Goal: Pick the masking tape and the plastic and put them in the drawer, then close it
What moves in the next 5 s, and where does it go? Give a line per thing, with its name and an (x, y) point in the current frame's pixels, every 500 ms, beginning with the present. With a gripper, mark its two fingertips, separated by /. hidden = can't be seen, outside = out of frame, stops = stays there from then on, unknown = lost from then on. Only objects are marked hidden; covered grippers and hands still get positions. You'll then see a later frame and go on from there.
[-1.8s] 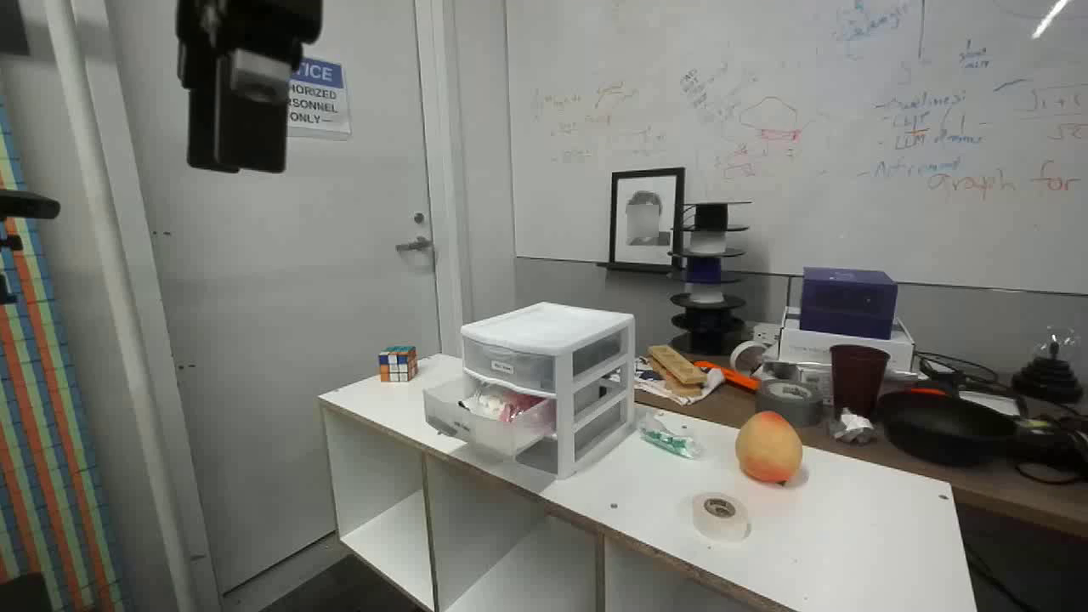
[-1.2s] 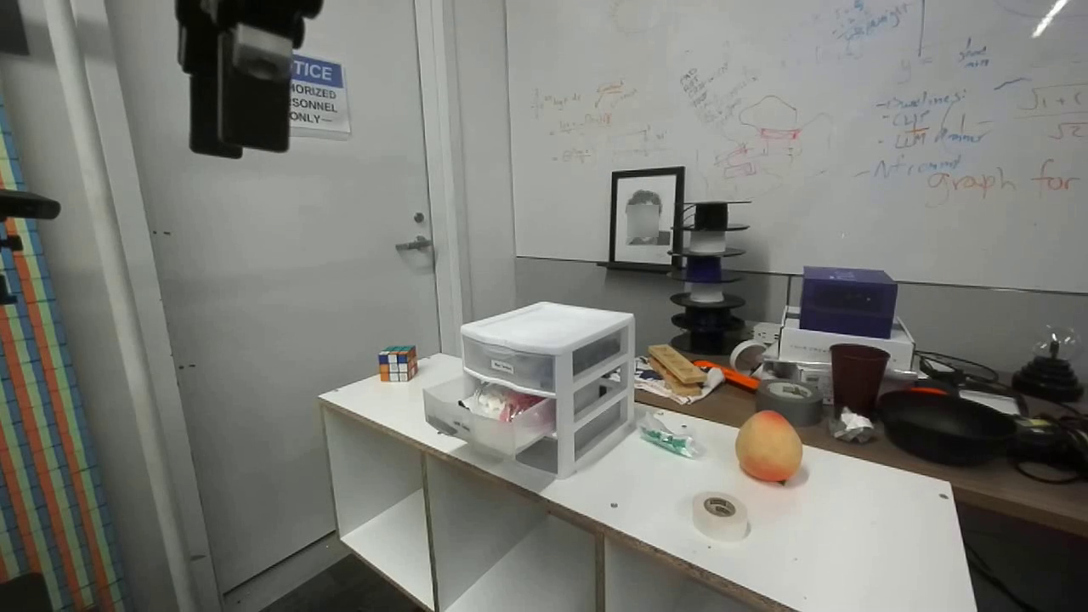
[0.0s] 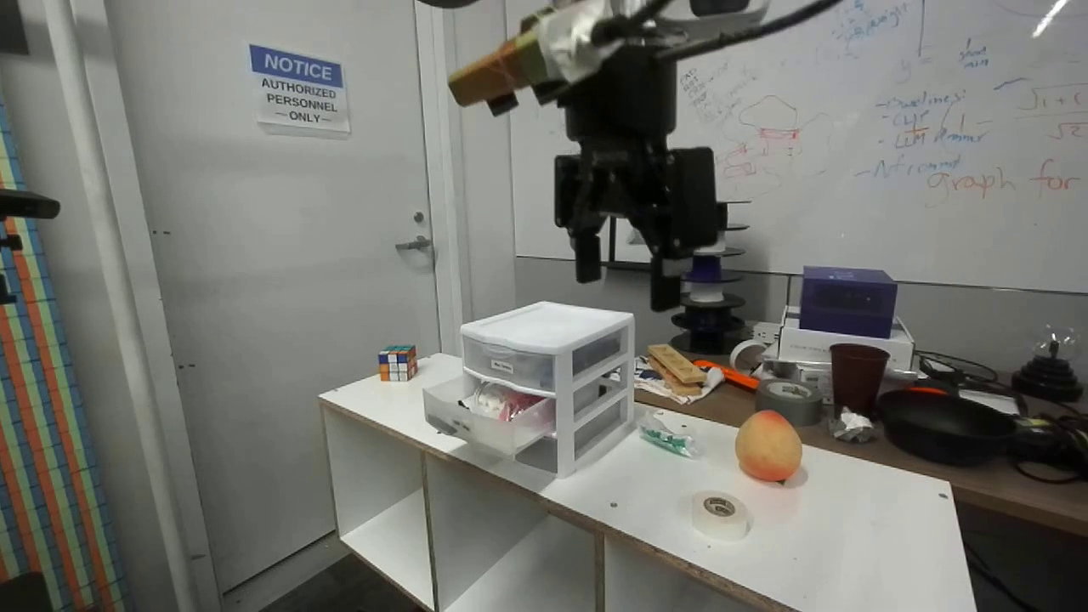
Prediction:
masking tape roll: (721, 515) (721, 515) (721, 515) (721, 515) (720, 515) (719, 514) (707, 506) (695, 435) (619, 402) (509, 398) (466, 390)
gripper: (660, 308)/(589, 282) (727, 402)/(666, 357) (751, 462)/(701, 411) (754, 495)/(711, 443) (742, 535)/(702, 480) (736, 547)/(705, 505) (718, 541)/(693, 507) (729, 463)/(699, 438) (640, 376)/(611, 361) (523, 394)/(492, 377) (465, 414)/(434, 394)

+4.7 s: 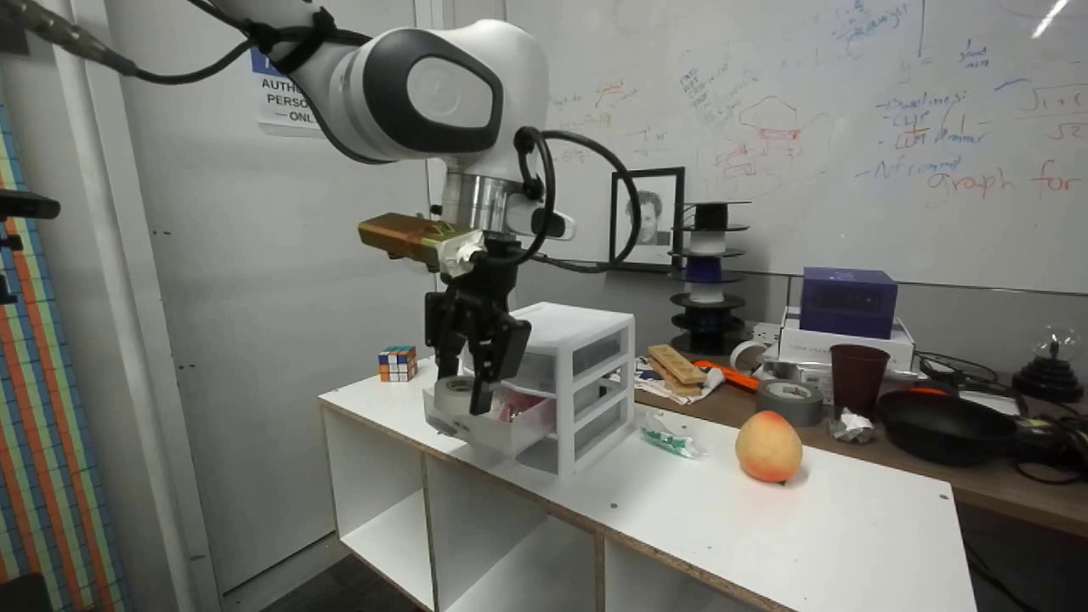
masking tape roll: (457, 396) (474, 385) (490, 377) (501, 398) (503, 420) stops
gripper: (480, 411)/(449, 392) (477, 406)/(446, 388) (514, 385)/(483, 371) (523, 403)/(492, 389) (529, 406)/(480, 383) (526, 373)/(479, 347) (610, 312)/(560, 285) (669, 368)/(630, 326) (673, 375)/(637, 332) (671, 391)/(638, 347) (680, 401)/(655, 360)

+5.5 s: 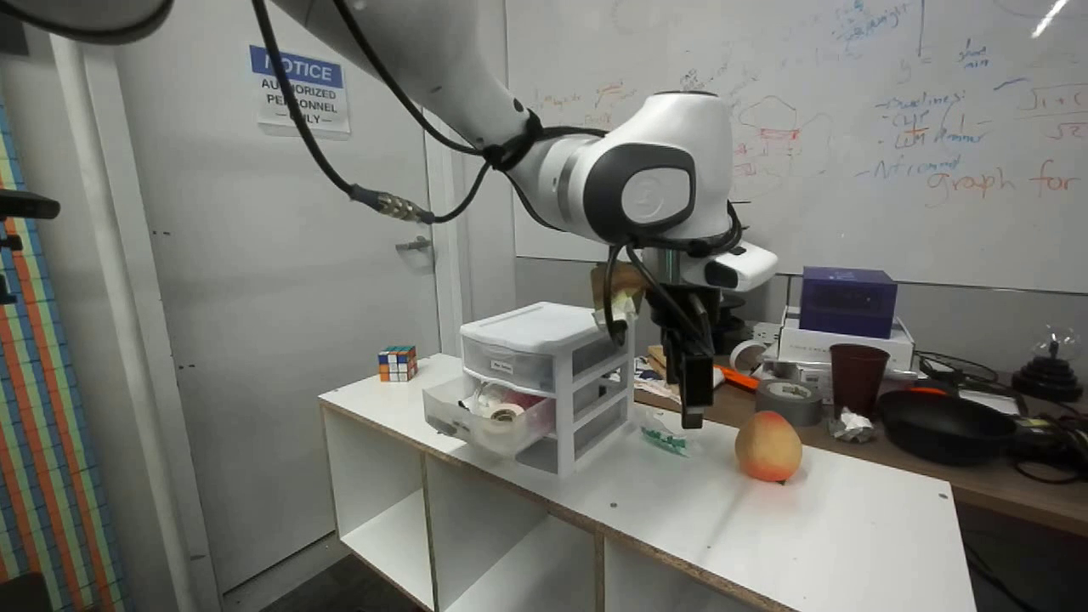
green and clear plastic wrapper: (670, 435) (670, 435) (670, 435) (670, 435) (670, 435) (676, 436) (688, 439) (711, 436) (716, 404) (670, 395) (596, 389)
orange-red mango: (768, 447) (768, 447) (768, 447) (768, 447) (768, 447) (770, 447) (772, 448) (788, 453) (797, 456) stops
gripper: (691, 428)/(676, 387) (681, 427)/(669, 388) (706, 412)/(686, 373) (696, 441)/(679, 400) (694, 454)/(678, 412) (689, 459)/(678, 430) (692, 449)/(689, 444) (740, 444)/(737, 440) (741, 398)/(737, 393) (680, 378)/(675, 374) (596, 334)/(594, 333)

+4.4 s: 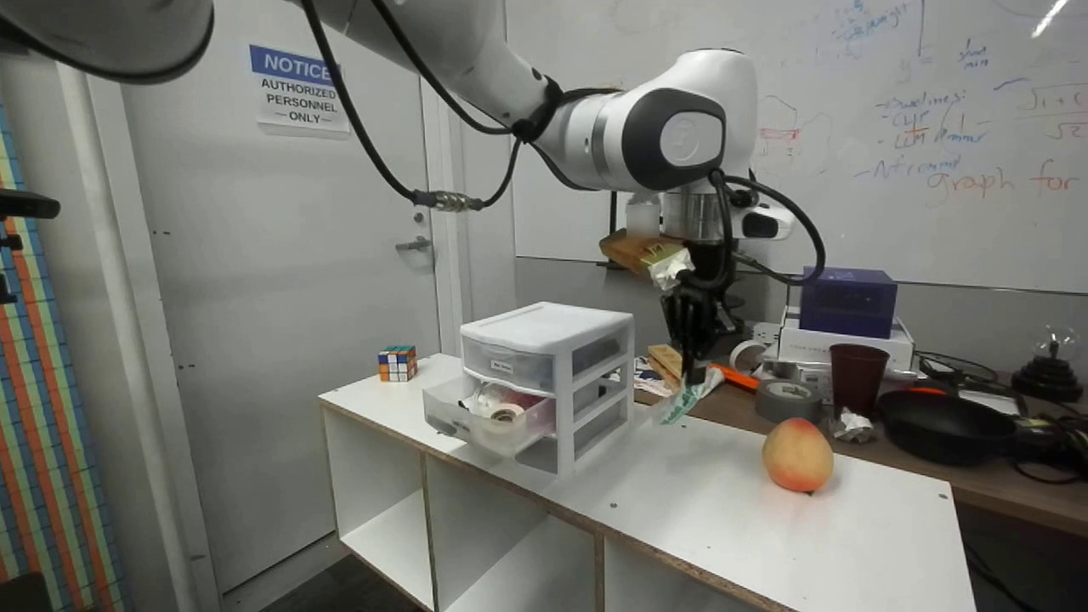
green and clear plastic wrapper: (685, 396) (611, 390) (537, 384) (477, 379) (472, 379) (468, 379) (469, 386) (474, 399) (481, 394) (487, 388) (490, 392)
gripper: (694, 384)/(690, 381) (616, 341)/(613, 340) (524, 335)/(522, 334) (486, 358)/(485, 357) (486, 361)/(486, 360) (483, 355)/(482, 354) (495, 362)/(494, 361) (492, 391)/(491, 390) (498, 384)/(497, 383) (498, 368)/(497, 367) (494, 373)/(494, 372)

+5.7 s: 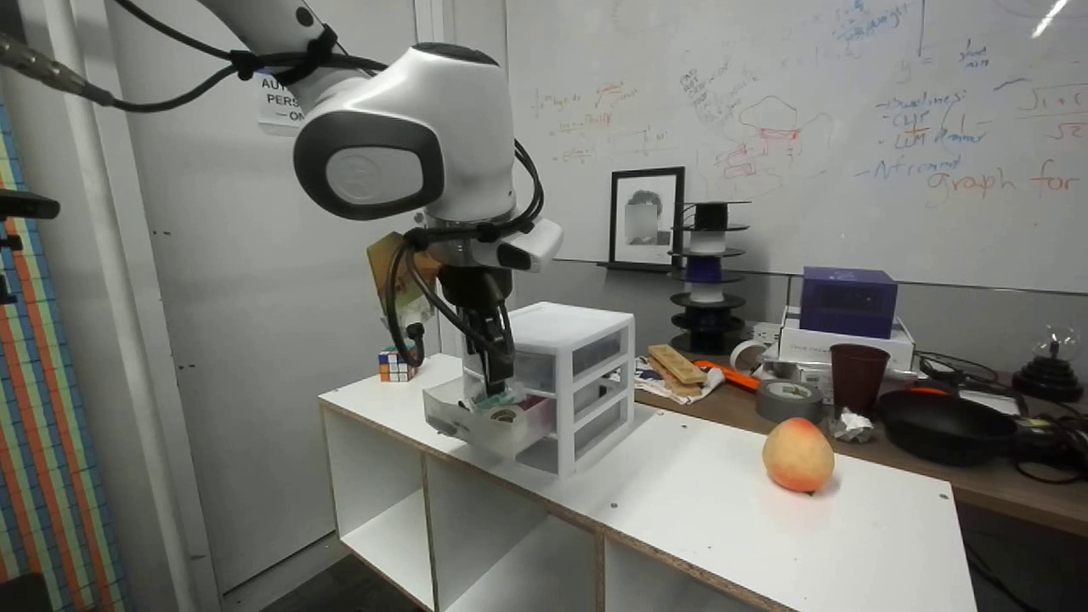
gripper: (494, 392)/(476, 355) (505, 379)/(479, 340) (534, 355)/(501, 321) (517, 377)/(474, 348) (536, 380)/(484, 357) (525, 396)/(474, 368) (512, 399)/(467, 371) (500, 402)/(481, 391) (491, 396)/(486, 393) (492, 374)/(485, 370) (479, 363)/(473, 360)

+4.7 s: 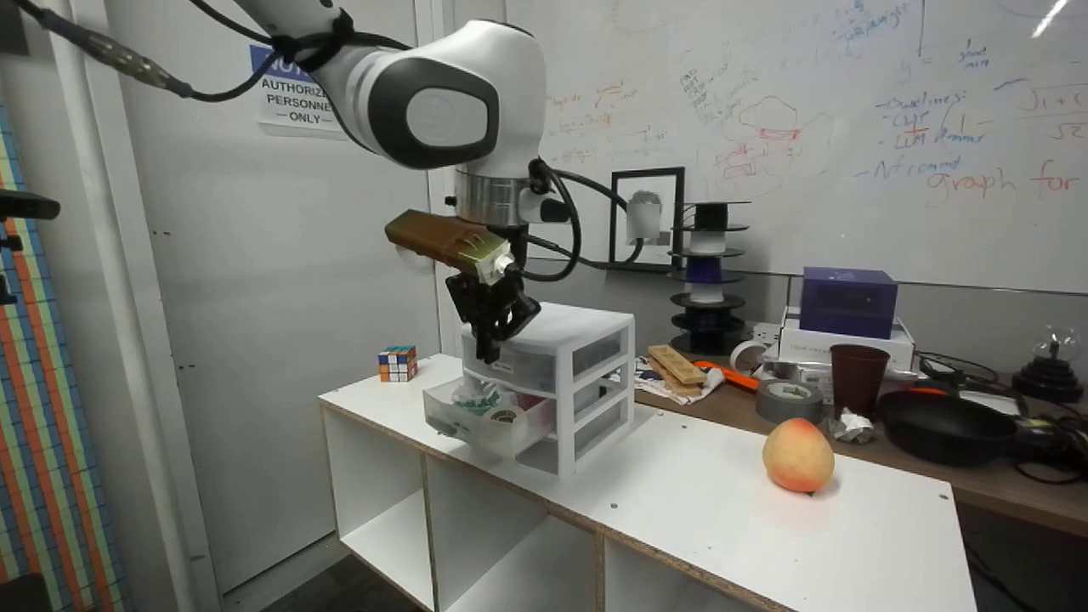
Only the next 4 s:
translucent plastic drawer: (493, 415) (493, 415) (493, 415) (493, 415) (493, 415) (501, 412) (524, 403) (530, 400) (534, 398)
gripper: (491, 362)/(484, 358) (454, 372)/(448, 369) (408, 388)/(405, 386) (417, 466)/(414, 465) (443, 468)/(437, 465) (455, 443)/(448, 441) (485, 419)/(478, 417) (505, 431)/(499, 429) (514, 415)/(509, 414)

